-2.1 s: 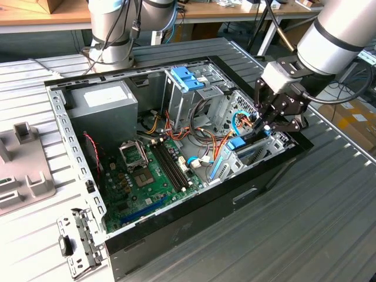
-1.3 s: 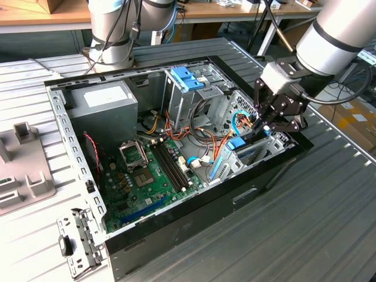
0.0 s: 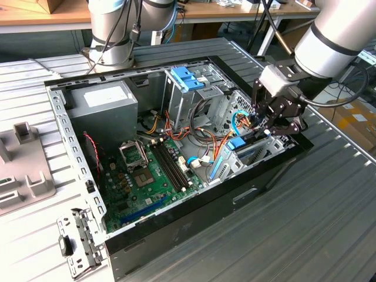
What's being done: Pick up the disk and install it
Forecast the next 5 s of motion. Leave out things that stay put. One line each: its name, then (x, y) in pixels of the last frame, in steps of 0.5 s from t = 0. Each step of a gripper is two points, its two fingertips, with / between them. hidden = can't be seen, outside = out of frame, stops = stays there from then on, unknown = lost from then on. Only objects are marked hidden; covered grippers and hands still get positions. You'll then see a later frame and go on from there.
gripper: (258, 126)/(262, 131) (258, 125)/(264, 132) (260, 121)/(266, 128) (260, 123)/(262, 126) (261, 126)/(261, 126) (261, 125)/(261, 126) (265, 119)/(265, 120) (265, 118)/(265, 118) (268, 116)/(268, 116) (269, 113)/(269, 114) (269, 113)/(270, 113)

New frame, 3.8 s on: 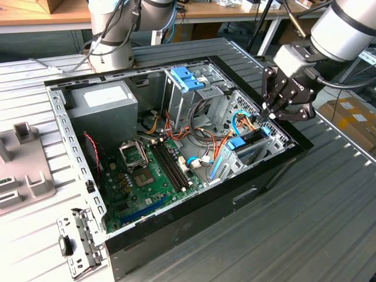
gripper: (267, 117)/(267, 117) (269, 114)/(269, 115) (269, 113)/(270, 113) (269, 113)/(270, 113) (269, 113)/(270, 113) (267, 110)/(272, 117) (264, 109)/(272, 119) (258, 110)/(266, 120) (256, 112)/(263, 122) stops

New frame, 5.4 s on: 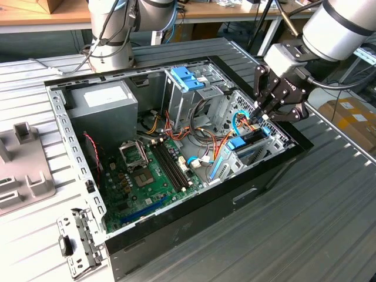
gripper: (258, 116)/(260, 119) (258, 116)/(260, 119) (259, 117)/(260, 119) (260, 118)/(261, 121) (259, 119)/(261, 122) (258, 121)/(260, 124) (258, 123)/(260, 125) (257, 125)/(259, 127) (256, 127)/(258, 129) stops

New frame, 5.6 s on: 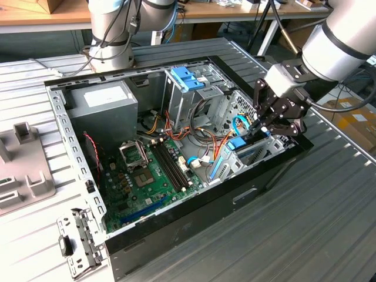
gripper: (258, 127)/(260, 130) (258, 127)/(260, 130) (258, 128)/(260, 130) (258, 129)/(259, 131) (257, 129)/(259, 132) (256, 127)/(261, 134) (259, 121)/(264, 129) (260, 119)/(265, 126) (261, 124)/(261, 124) (259, 126)/(259, 126) (258, 128)/(258, 128)

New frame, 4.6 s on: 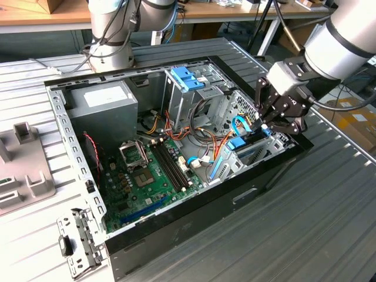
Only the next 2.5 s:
gripper: (259, 126)/(259, 126) (257, 128)/(257, 128) (257, 129)/(257, 130) (259, 127)/(259, 127) (263, 124)/(263, 124) (267, 121)/(267, 121)

